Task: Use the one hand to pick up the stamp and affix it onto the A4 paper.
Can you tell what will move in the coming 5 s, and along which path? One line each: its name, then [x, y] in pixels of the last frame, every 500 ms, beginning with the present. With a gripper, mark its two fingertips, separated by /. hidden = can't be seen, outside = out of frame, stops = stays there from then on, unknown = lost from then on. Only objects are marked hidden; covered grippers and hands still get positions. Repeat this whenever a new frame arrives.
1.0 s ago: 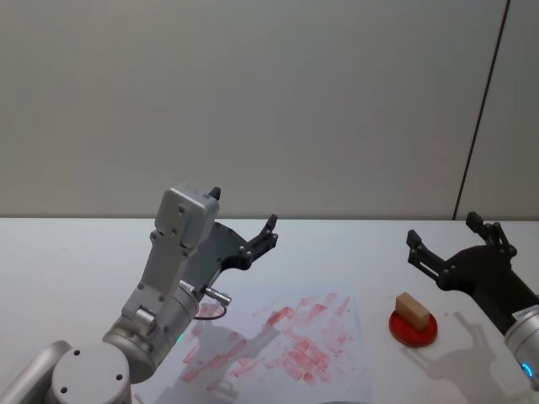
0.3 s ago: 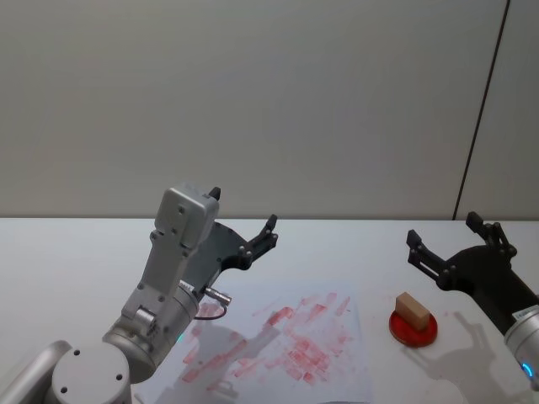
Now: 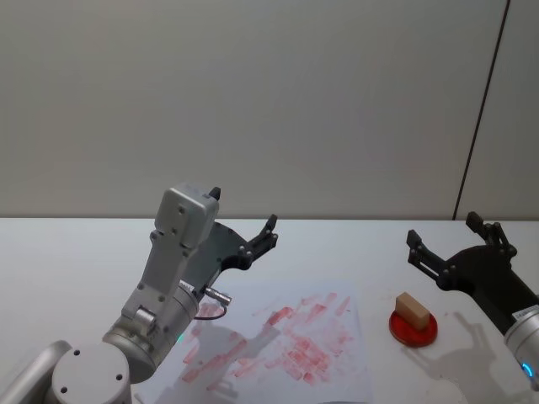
wooden block stamp: [412, 311] [412, 311] [412, 311] [412, 311] [412, 311] [412, 309] [399, 303] [369, 294] [345, 306] [339, 314] [343, 309]
robot's right gripper: [414, 237]/[469, 219] [406, 245]/[458, 224] [395, 276]/[442, 250] [392, 301]/[436, 275] [393, 307]/[427, 286] [400, 304]/[415, 295] [399, 290]/[408, 284] [364, 278]/[374, 271] [334, 301]/[342, 293] [326, 322]/[334, 314] [325, 328]/[333, 320]

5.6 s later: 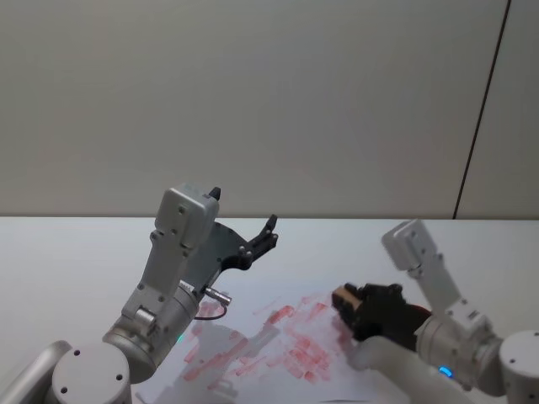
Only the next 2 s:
wooden block stamp: [347, 304] [379, 284] [398, 299] [402, 309] [403, 309]
robot's right gripper: [337, 301]/[346, 293] [370, 277]/[379, 271] [389, 292]/[398, 285] [393, 304]/[403, 297] [386, 308]/[414, 288]

